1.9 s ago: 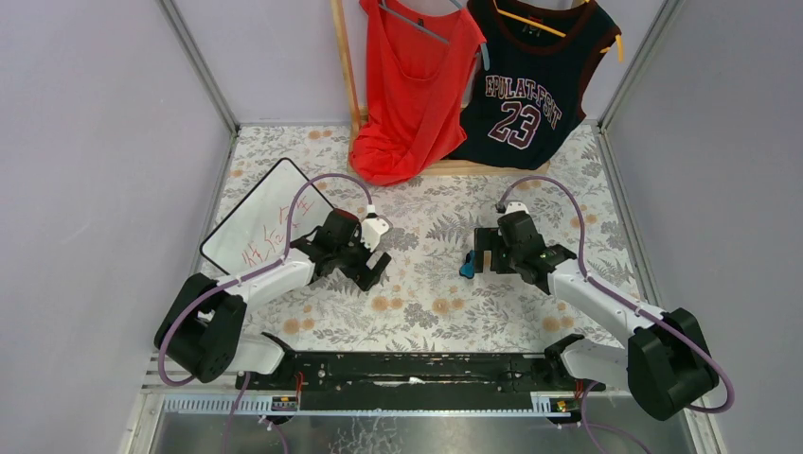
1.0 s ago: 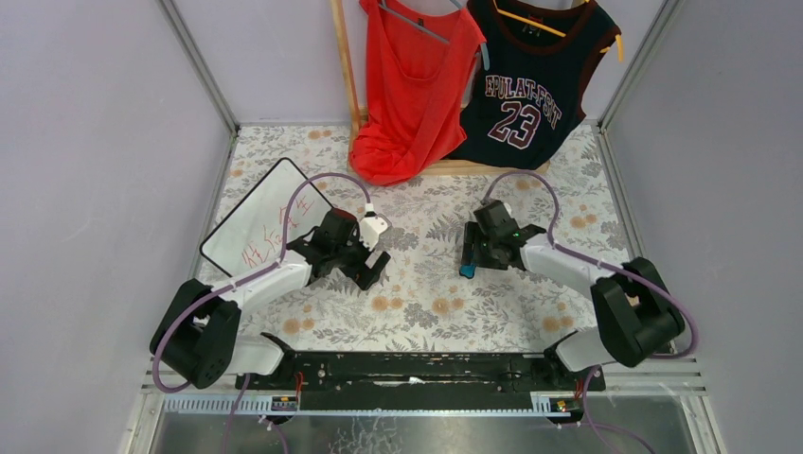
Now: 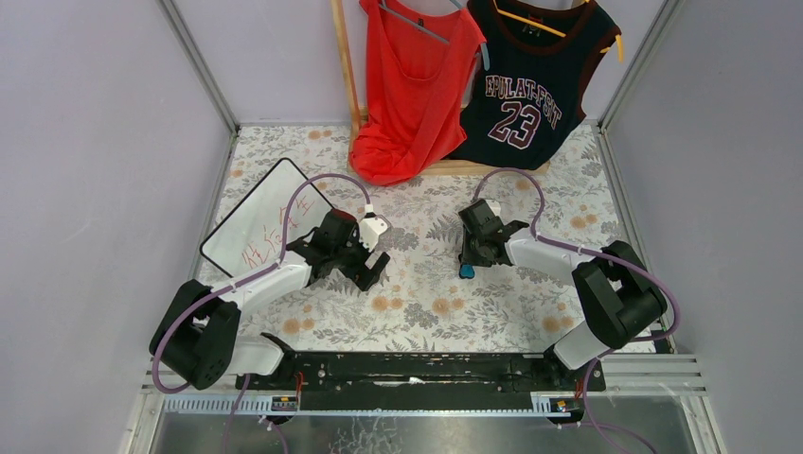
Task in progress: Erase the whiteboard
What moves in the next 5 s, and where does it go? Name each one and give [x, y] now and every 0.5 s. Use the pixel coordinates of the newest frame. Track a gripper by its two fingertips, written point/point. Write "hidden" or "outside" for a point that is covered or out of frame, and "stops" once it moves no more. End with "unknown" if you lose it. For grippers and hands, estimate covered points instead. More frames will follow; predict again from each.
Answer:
blue and black eraser: [467, 266] [467, 265] [470, 269] [467, 273] [463, 274] [465, 276] [470, 280] [476, 288] [465, 287] [461, 287] [454, 285]
right gripper: [464, 237]/[462, 263] [465, 247]/[464, 265] [470, 252]/[469, 269] [471, 255]/[468, 273] [467, 255]/[465, 273] [465, 262]/[469, 275] [463, 272]/[476, 278] [466, 286]/[482, 282] [456, 288]/[474, 285] [452, 288]/[470, 284] [447, 288]/[464, 283]

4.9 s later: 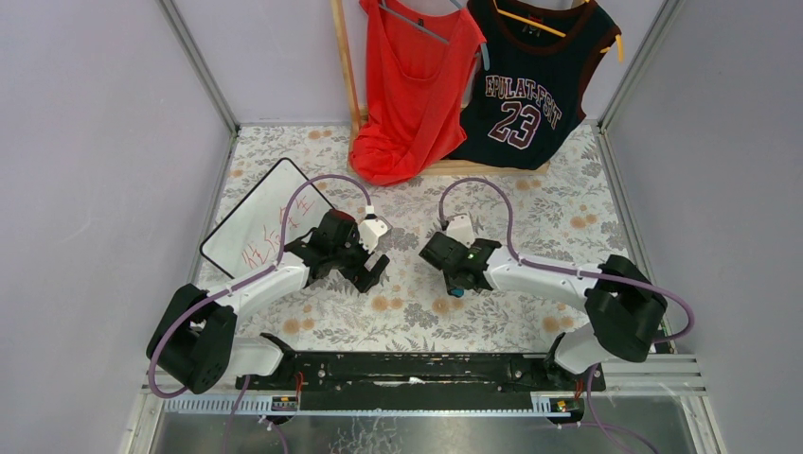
blue and black eraser: [454, 285] [449, 288] hidden hidden hidden hidden [458, 282] [459, 283] [459, 283] [459, 275] [458, 265]
right gripper: [448, 287]/[464, 282] [443, 291]/[459, 286] [432, 295]/[455, 296] [431, 298]/[456, 299] [437, 299]/[460, 300] [441, 297]/[461, 298] [451, 280]/[466, 282] [452, 282]/[467, 280] [450, 283]/[467, 281] [453, 270]/[465, 278] [455, 256]/[463, 274]

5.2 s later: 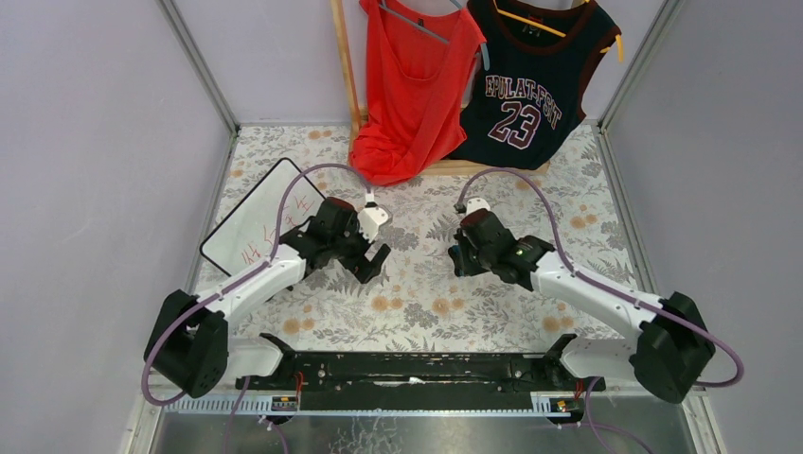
blue and black eraser: [458, 261] [459, 264] [456, 266] [450, 265] [444, 263] [442, 264] [441, 264] [437, 260] [435, 261] [433, 261] [426, 258]
left gripper: [388, 248]/[365, 282] [345, 209]/[332, 249] [288, 181]/[286, 226] [242, 185]/[248, 232] [208, 195]/[224, 238] [189, 210]/[217, 244] [188, 224]/[214, 252] [201, 235]/[212, 250] [207, 241]/[214, 251] [210, 245]/[215, 252] [213, 247]/[215, 252]
right gripper: [457, 250]/[462, 272] [459, 253]/[463, 277] [457, 255]/[460, 278] [451, 253]/[455, 277] [445, 251]/[450, 275] [445, 251]/[450, 275] [443, 251]/[448, 275] [440, 249]/[445, 272] [437, 248]/[443, 272] [436, 248]/[441, 272] [428, 246]/[434, 269]

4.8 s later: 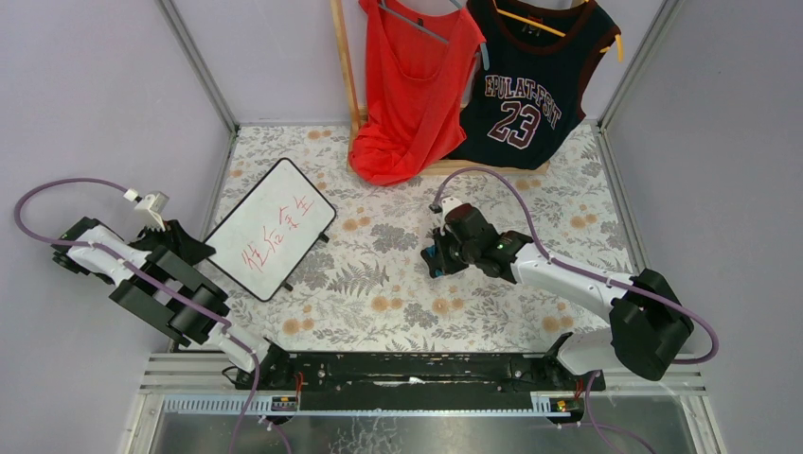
blue and black eraser: [432, 261] [413, 253] [360, 226] [330, 200] [313, 192] [296, 197] [273, 228] [273, 228] [305, 192] [311, 189] [294, 212]
left gripper: [212, 247]/[215, 252] [215, 248]/[215, 252] [217, 247]/[217, 251] [217, 247]/[217, 251] [218, 247]/[218, 251] [219, 248]/[219, 252] [220, 249]/[220, 253] [220, 250]/[220, 253] [228, 248]/[228, 251] stops
right gripper: [434, 248]/[439, 272] [415, 242]/[423, 263] [361, 215]/[370, 235] [331, 189]/[340, 210] [315, 182]/[323, 202] [299, 187]/[307, 207] [276, 218]/[283, 237] [275, 218]/[283, 238] [308, 183]/[315, 202] [313, 179]/[321, 199] [297, 202]/[304, 221]

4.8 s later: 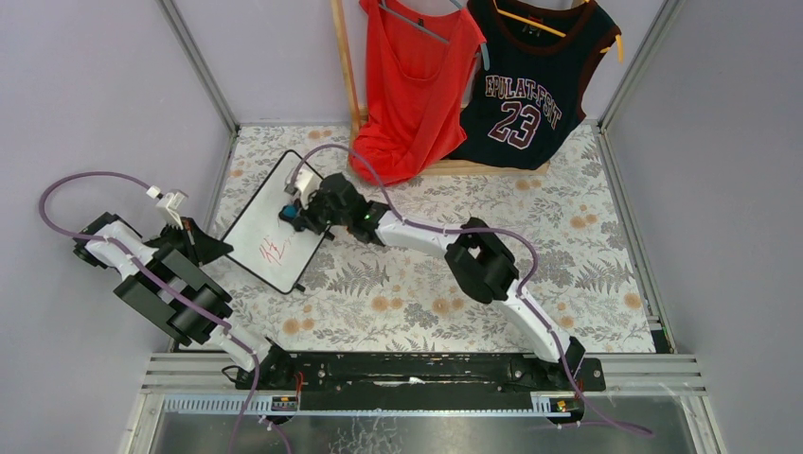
blue and black eraser: [291, 217] [299, 202] [307, 188] [305, 195] [282, 228] [311, 212] [324, 207] [296, 241] [289, 247] [298, 232] [284, 242]
right gripper: [295, 207]/[301, 226] [303, 192]/[309, 212] [310, 178]/[318, 198] [308, 185]/[315, 205] [285, 218]/[292, 238] [314, 202]/[321, 222] [326, 197]/[334, 217] [299, 231]/[306, 250] [292, 237]/[299, 257] [301, 222]/[308, 242] [287, 232]/[294, 252]

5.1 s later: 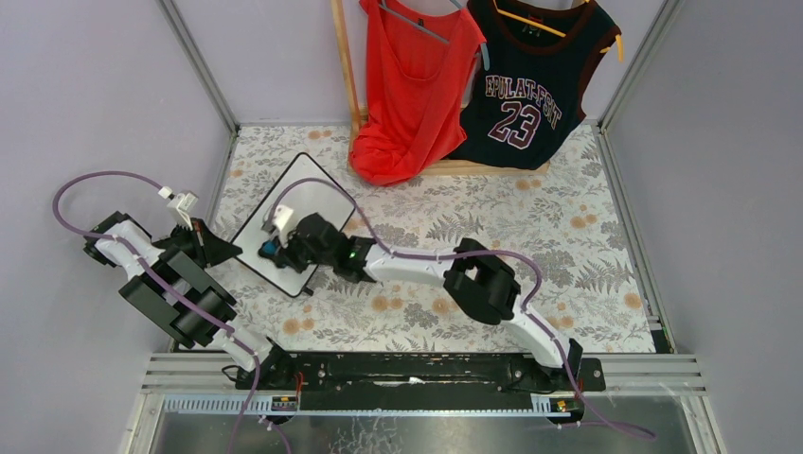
blue and black eraser: [271, 253] [264, 263] [291, 229] [296, 222] [261, 265] [286, 235] [309, 216] [289, 255] [281, 273] [301, 248] [294, 250]
right gripper: [275, 243]/[281, 262] [268, 253]/[274, 272] [295, 219]/[301, 238] [300, 212]/[306, 232] [265, 255]/[271, 274] [290, 225]/[296, 245] [311, 206]/[319, 226] [292, 245]/[299, 264] [284, 263]/[291, 282] [304, 238]/[311, 257] [298, 240]/[304, 260]

